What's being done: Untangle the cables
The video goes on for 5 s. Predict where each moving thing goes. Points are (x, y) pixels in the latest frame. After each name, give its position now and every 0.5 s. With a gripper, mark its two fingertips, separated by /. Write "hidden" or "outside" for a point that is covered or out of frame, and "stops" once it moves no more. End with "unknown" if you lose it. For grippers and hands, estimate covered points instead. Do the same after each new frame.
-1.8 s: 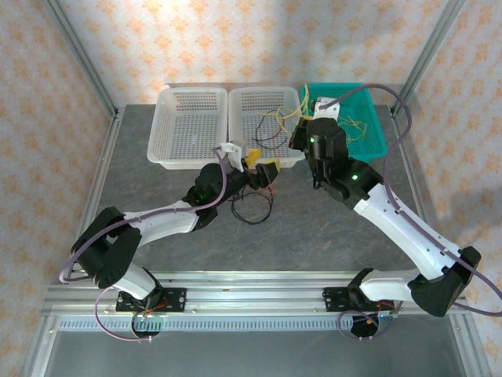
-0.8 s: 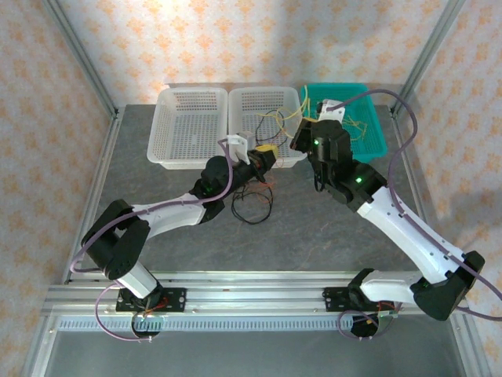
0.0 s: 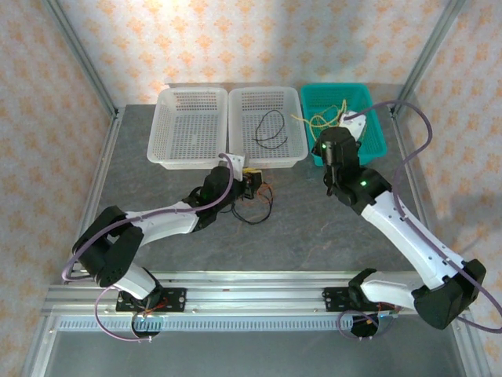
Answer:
yellow cable: (324, 120) (326, 120) (329, 123) (327, 123) (326, 129) stops
robot's left gripper: (255, 171)/(261, 172) (241, 162)/(265, 165) (269, 131)/(293, 134) (281, 121)/(303, 123) (280, 122)/(302, 124) (268, 140)/(288, 143) (239, 162)/(258, 164) (226, 188)/(244, 187) (218, 192)/(234, 189) (215, 193)/(231, 189) (214, 193)/(230, 189)
robot's right gripper: (335, 131)/(335, 131) (339, 129)/(339, 129) (357, 118)/(357, 118) (351, 111)/(351, 111) (336, 121)/(341, 124) (334, 116)/(346, 122) (298, 139)/(311, 142) (266, 175)/(277, 174) (263, 185)/(271, 185) (261, 190)/(269, 189) (260, 193)/(265, 193)

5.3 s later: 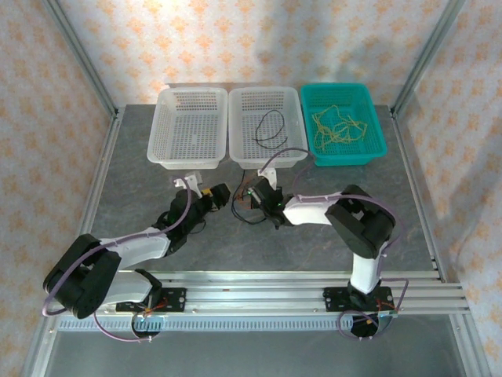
orange cable: (252, 194) (253, 186) (255, 183) (254, 183) (248, 175) (221, 140) (196, 111) (193, 114) (199, 131) stops
robot's left gripper: (210, 190)/(226, 185) (216, 168)/(232, 167) (238, 168)/(248, 172) (247, 174)/(247, 174) (238, 160)/(238, 160) (209, 120)/(209, 120) (175, 81)/(175, 81) (179, 82)/(180, 82) (176, 110)/(190, 106) (180, 120)/(200, 115) (186, 141)/(205, 136)
robot's right gripper: (262, 190)/(262, 190) (267, 172)/(267, 172) (270, 173)/(270, 173) (270, 171)/(270, 171) (278, 156)/(297, 152) (272, 153)/(291, 152) (246, 169)/(266, 169) (249, 172)/(266, 176) (255, 177)/(273, 180) (270, 188)/(284, 191) (270, 183)/(281, 187)

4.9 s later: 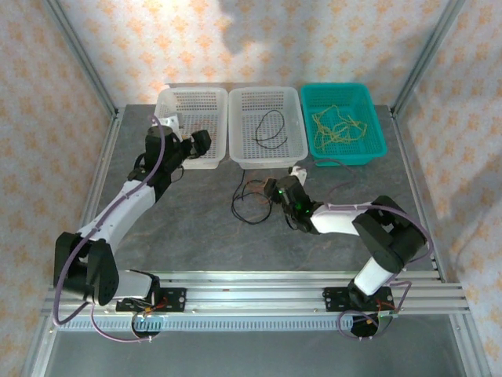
orange cable: (257, 192) (257, 192) (257, 192) (257, 191) (263, 187) (257, 174) (254, 176) (252, 184) (250, 178) (234, 141) (204, 119)
robot's left gripper: (186, 137)/(205, 133) (188, 140)/(206, 136) (189, 141)/(207, 136) (191, 145)/(208, 140) (204, 157)/(220, 155) (222, 148)/(234, 154) (245, 157)/(251, 171) (251, 162)/(255, 172) (257, 164)/(257, 164) (231, 131)/(231, 131) (194, 102)/(194, 102)
robot's right gripper: (271, 182)/(282, 187) (268, 185)/(279, 189) (264, 182)/(274, 185) (268, 183)/(270, 184) (276, 176)/(276, 176) (270, 158)/(270, 158) (260, 157)/(260, 157) (259, 166)/(259, 166) (260, 164)/(260, 164) (266, 150)/(279, 143) (271, 168)/(287, 165)

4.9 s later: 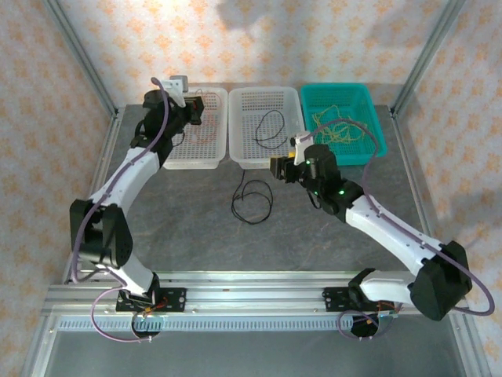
orange cable: (206, 112) (200, 133) (200, 138) (200, 138) (200, 138) (200, 138) (200, 138) hidden hidden hidden hidden
black cable: (253, 201) (253, 201) (253, 201) (253, 201) (258, 198) (262, 196) (267, 187) (275, 153) (278, 122) (259, 120) (262, 130)
robot's left gripper: (200, 98)/(200, 98) (194, 113)/(195, 113) (185, 123)/(199, 119) (190, 143)/(205, 141) (191, 157)/(206, 155) (204, 181)/(218, 179) (221, 187)/(235, 187) (230, 165)/(243, 166) (225, 131)/(241, 130) (224, 122)/(240, 120) (225, 128)/(241, 126)
robot's right gripper: (274, 158)/(289, 155) (272, 181)/(287, 180) (270, 195)/(285, 194) (268, 197)/(279, 196) (271, 201)/(277, 200) (276, 200)/(276, 200) (285, 183)/(285, 183) (303, 147)/(303, 147) (296, 117)/(296, 117) (269, 110)/(269, 110) (272, 120)/(278, 120)

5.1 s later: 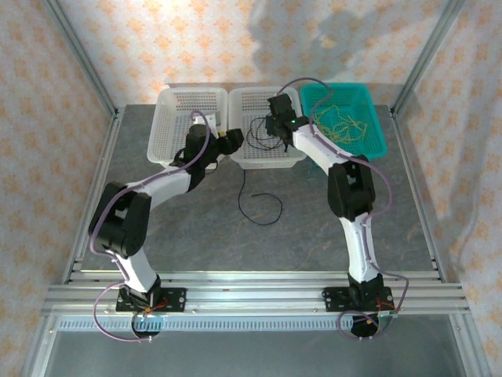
black cable: (259, 202) (259, 202) (259, 202) (259, 202) (259, 202) (257, 203) (264, 154) (270, 104) (270, 91) (260, 138) (261, 138)
robot's left gripper: (224, 133)/(240, 131) (204, 169)/(219, 166) (188, 186)/(202, 180) (190, 186)/(203, 180) (190, 186)/(204, 180) (197, 189)/(212, 186) (201, 177)/(217, 174) (193, 133)/(212, 129) (195, 118)/(216, 113) (168, 152)/(194, 145) (134, 194)/(163, 186)
robot's right gripper: (273, 124)/(279, 124) (250, 165)/(257, 165) (239, 196)/(247, 195) (234, 195)/(242, 194) (238, 197)/(242, 196) (250, 206)/(250, 206) (248, 176)/(248, 176) (265, 95)/(265, 95) (265, 83)/(266, 83) (269, 118)/(293, 120) (336, 172)/(363, 182)

